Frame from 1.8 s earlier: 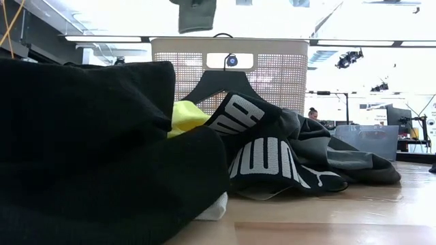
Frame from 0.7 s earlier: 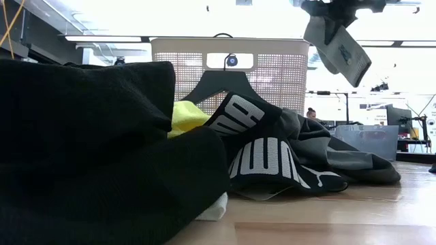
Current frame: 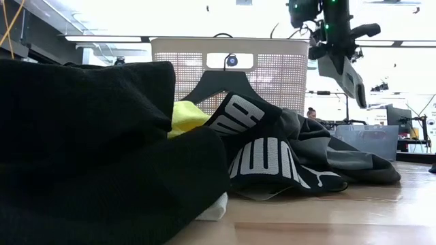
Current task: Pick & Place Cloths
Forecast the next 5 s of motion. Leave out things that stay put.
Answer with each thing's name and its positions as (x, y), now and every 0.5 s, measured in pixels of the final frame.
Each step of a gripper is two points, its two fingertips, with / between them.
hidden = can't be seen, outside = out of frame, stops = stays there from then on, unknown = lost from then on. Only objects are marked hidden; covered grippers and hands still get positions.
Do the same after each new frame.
gray sock: (343, 78) (343, 102) (349, 130) (356, 139) (359, 141) stops
robot's right gripper: (344, 72)/(344, 72) (347, 97)/(347, 97) (354, 124)/(354, 124) (360, 139)/(360, 139) (359, 143)/(366, 141) (347, 123)/(364, 121) (342, 97)/(360, 102) (362, 86)/(383, 94) (429, 100)/outside outside outside

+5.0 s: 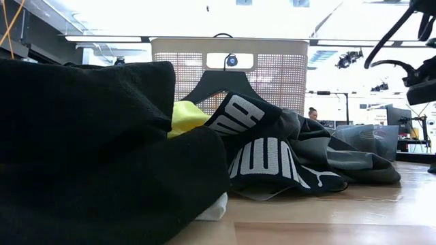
black garment with tag: (434, 168) (433, 168) (427, 161) (398, 128) (348, 66) (274, 17) (224, 7) (207, 7) (195, 5) (182, 2) (172, 1)
robot's right gripper: outside outside outside (402, 104)/(403, 104) outside outside outside outside outside outside outside

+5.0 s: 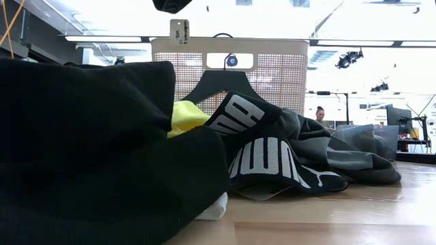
black garment with tag: (172, 1) (155, 1) (200, 12) (197, 9) (194, 5) (190, 4) (178, 5) (141, 19) (122, 42) (120, 68) hidden
robot's left gripper: outside outside outside outside outside outside outside outside (136, 24)/(136, 24) (125, 61)/(125, 61) (119, 90)/(119, 90)

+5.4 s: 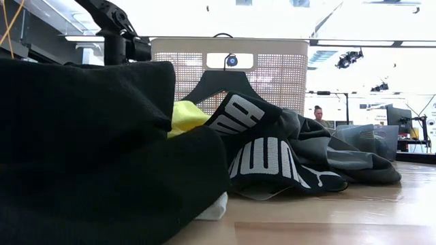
gray Puma boxer briefs: (294, 150) (294, 150) (294, 150) (294, 150) (294, 150) (294, 150) (294, 150) (294, 150) (295, 151) (309, 154) (326, 158)
robot's left gripper: (115, 100)/(115, 100) (114, 103)/(115, 103) (119, 92)/(125, 91) (125, 59)/(131, 52) (128, 30)/(131, 17) (129, 28)/(128, 10) (135, 25)/(131, 5) stops
robot's right gripper: outside outside outside outside outside outside/(295, 17) (319, 75)/(309, 92) (309, 113)/(295, 111) (293, 157)/(273, 151) (325, 193)/(302, 188) (364, 204)/(360, 203)

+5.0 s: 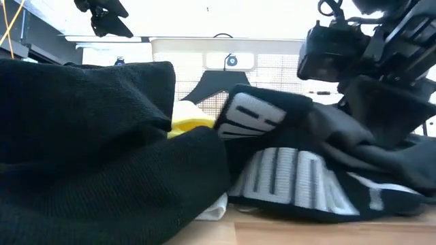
gray Puma boxer briefs: (326, 158) (341, 128) (283, 26) (267, 17) (250, 9) (241, 5) (235, 4) (232, 3) (227, 3) stops
robot's left gripper: (134, 22)/(130, 2) (136, 20)/outside (147, 1)/outside outside outside outside outside outside outside outside outside
robot's right gripper: (364, 204)/(360, 203) (339, 87)/(337, 89) outside outside outside outside outside outside outside stops

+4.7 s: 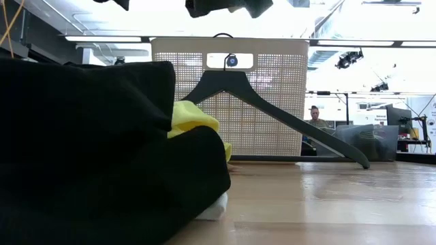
gray Puma boxer briefs: (228, 1) (225, 1) (225, 0) (161, 7) (119, 35) (119, 73) hidden hidden hidden hidden hidden
robot's left gripper: outside outside outside outside (129, 17)/(130, 17) (119, 56)/(120, 56) (119, 84)/(120, 84) (118, 104)/(120, 104) (115, 117)/(117, 117) (115, 114)/(121, 113) (119, 84)/(126, 79)

